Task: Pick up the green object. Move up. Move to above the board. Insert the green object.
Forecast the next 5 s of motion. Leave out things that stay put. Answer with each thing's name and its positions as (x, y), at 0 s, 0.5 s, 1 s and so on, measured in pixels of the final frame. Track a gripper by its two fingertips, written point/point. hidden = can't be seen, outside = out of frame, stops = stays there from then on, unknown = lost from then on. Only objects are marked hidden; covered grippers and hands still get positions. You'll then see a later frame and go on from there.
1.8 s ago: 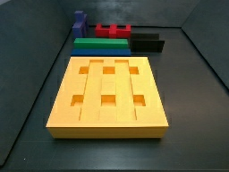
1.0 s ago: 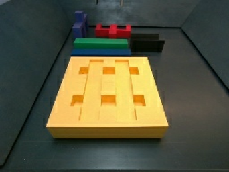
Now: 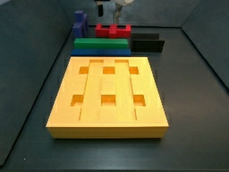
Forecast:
green rectangular block: (101, 44) (101, 44) (101, 44) (101, 44) (101, 44) (101, 44) (102, 43) (103, 42) (103, 42) (103, 41) (102, 25)
robot gripper: (101, 17)/(116, 24) (102, 22)/(111, 32) (103, 28)/(105, 38) (103, 33)/(103, 44) (102, 37)/(101, 48) (101, 39)/(100, 50) (101, 42)/(101, 50) (102, 44)/(102, 48) (102, 44)/(102, 48) (102, 42)/(102, 47) (102, 27)/(101, 32)

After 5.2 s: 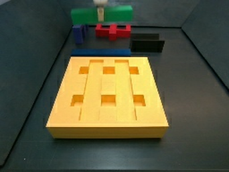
green rectangular block: (102, 15) hidden hidden hidden hidden hidden hidden (87, 40) (87, 60) (89, 78) (90, 85)
robot gripper: (101, 17)/(101, 22) outside outside outside outside outside outside (77, 40)/(101, 41) (78, 59)/(100, 59) (80, 78)/(101, 78) (82, 85)/(101, 85)

